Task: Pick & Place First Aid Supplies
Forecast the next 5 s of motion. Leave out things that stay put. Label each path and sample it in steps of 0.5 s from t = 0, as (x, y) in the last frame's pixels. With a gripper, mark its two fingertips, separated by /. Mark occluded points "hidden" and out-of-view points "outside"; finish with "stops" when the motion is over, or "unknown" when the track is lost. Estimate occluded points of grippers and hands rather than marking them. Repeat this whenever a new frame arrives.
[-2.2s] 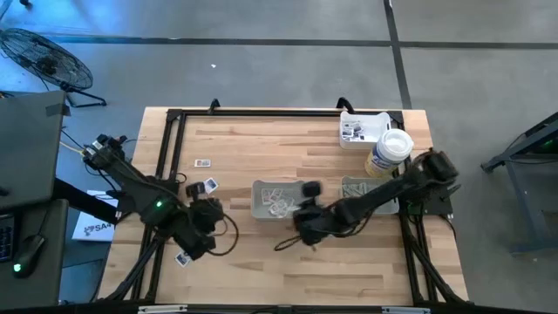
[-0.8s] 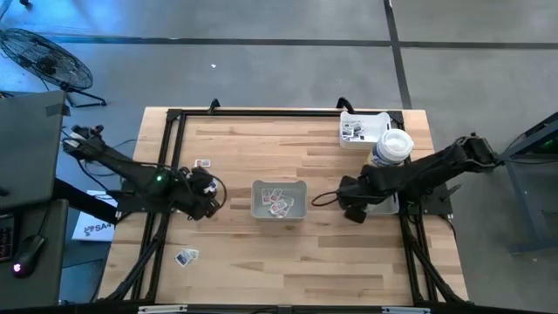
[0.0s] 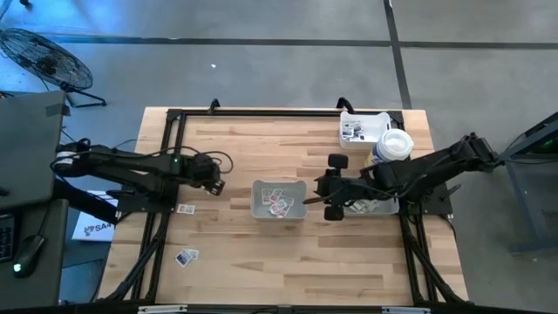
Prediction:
blue and white wipe packet: (210, 185) hidden (212, 190) hidden hidden hidden hidden (259, 147) (261, 147) (262, 147) (265, 162)
robot's left gripper: (206, 177)/(214, 181) (206, 179)/(213, 183) (215, 177)/(222, 182) (217, 180)/(222, 187) (217, 181)/(219, 183) (230, 170)/(230, 170) (255, 145)/(255, 146) (260, 137)/(261, 138) (261, 137)/(261, 137) (261, 138)/(263, 140) (254, 148)/(257, 158)
robot's right gripper: (315, 191)/(315, 181) (314, 188)/(314, 179) (313, 188)/(313, 179) (312, 188)/(313, 179) (311, 188)/(312, 179) (301, 189)/(302, 179) (280, 165)/(284, 154) (264, 151)/(267, 142) (262, 148)/(263, 145) (264, 148)/(264, 148) (269, 160)/(269, 160)

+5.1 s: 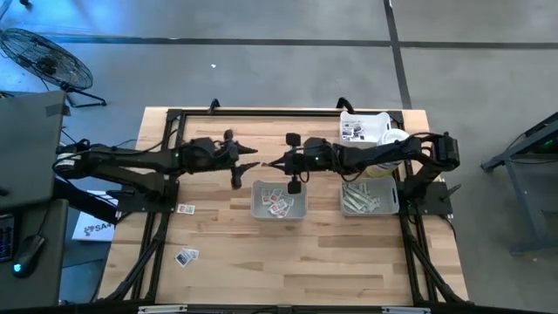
robot's left gripper: (257, 150)/(259, 160) (261, 157)/(261, 168) (262, 154)/(263, 164) (262, 159)/(262, 161) (263, 160)/(263, 167) (263, 163)/(261, 175) (260, 159)/(260, 166) (261, 160)/(261, 165) (259, 155)/(259, 156) (254, 154)/(254, 156) (244, 155)/(245, 158)
robot's right gripper: (269, 163)/(269, 163) (266, 167)/(266, 167) (267, 163)/(267, 163) (267, 162)/(267, 162) (267, 168)/(267, 168) (266, 164)/(266, 164) (267, 160)/(267, 160) (266, 161)/(266, 160) (267, 158)/(267, 158) (269, 154)/(269, 154) (329, 110)/(329, 110)

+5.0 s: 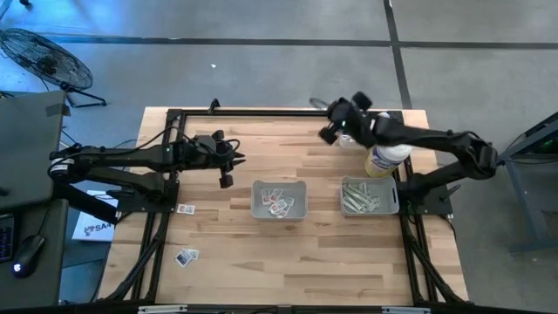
robot's left gripper: (244, 155)/(245, 158) (247, 155)/(248, 159) (243, 162)/(244, 165) (238, 163)/(239, 166) (216, 167)/(218, 170) (209, 154)/(216, 157) (208, 155)/(215, 156) (202, 157)/(209, 158) (197, 159)/(205, 159) (195, 162)/(202, 162) (200, 162)/(200, 162)
robot's right gripper: (329, 110)/(329, 110) (360, 119)/(360, 119) (358, 128)/(358, 128) (362, 121)/(370, 117) (321, 124)/(327, 118) (300, 139)/(304, 132) (299, 143)/(303, 136) (299, 144)/(303, 136) (301, 148)/(305, 140) stops

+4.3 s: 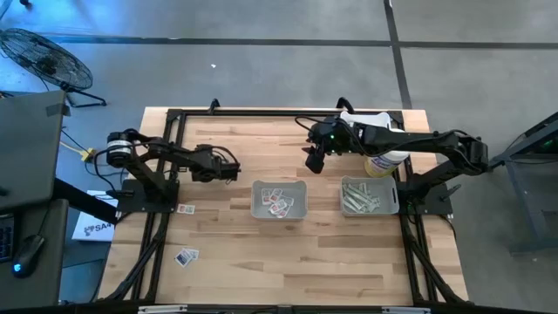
robot's left gripper: (198, 160)/(205, 161) (198, 162)/(201, 162) (199, 162)/(199, 162) (213, 159)/(213, 159) (217, 158)/(218, 159) (209, 157)/(215, 160) (207, 162)/(210, 163) (207, 162)/(210, 163) (204, 163)/(207, 165) stops

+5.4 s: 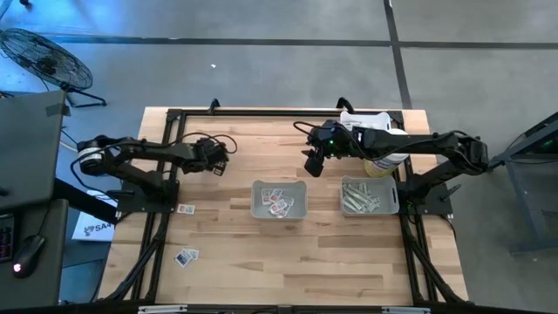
robot's left gripper: (202, 156)/(209, 159) (200, 155)/(207, 158) (199, 157)/(202, 158) (200, 157)/(200, 157) (215, 154)/(215, 154) (258, 168)/(258, 168) (277, 195)/(277, 195) (278, 188)/(279, 195) (220, 203)/(222, 209) (190, 209)/(191, 215) (199, 204)/(200, 210)
robot's right gripper: (302, 152)/(306, 144) (302, 152)/(306, 145) (302, 152)/(306, 145) (301, 154)/(305, 147) (302, 153)/(306, 145) (299, 149)/(302, 141) (299, 149)/(302, 141) (302, 153)/(305, 145) (300, 159)/(303, 151) (291, 172)/(294, 163) (291, 187)/(293, 178)

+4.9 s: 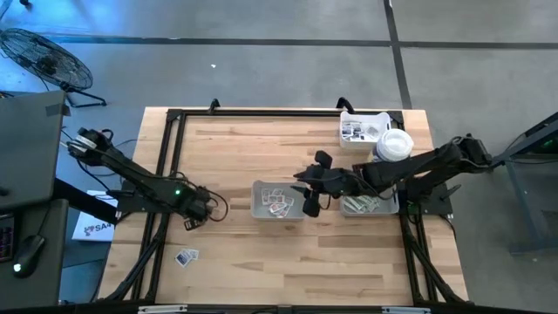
small white printed packet: hidden hidden hidden hidden hidden hidden hidden (266, 194) (282, 200) stops
robot's left gripper: (193, 202)/(195, 208) (214, 185)/(217, 190) (215, 197)/(217, 203) (217, 199)/(219, 204) (215, 198)/(217, 204) (216, 200)/(216, 201) (239, 200)/(239, 200) (266, 189)/(266, 190) (279, 199)/(279, 199) (278, 196)/(279, 199) (283, 197)/(284, 201)
robot's right gripper: (291, 185)/(293, 176) (291, 189)/(293, 180) (292, 195)/(294, 185) (294, 199)/(296, 189) (294, 196)/(296, 187) (294, 196)/(296, 187) (294, 196)/(296, 187) (294, 198)/(297, 188) (297, 200)/(300, 191) stops

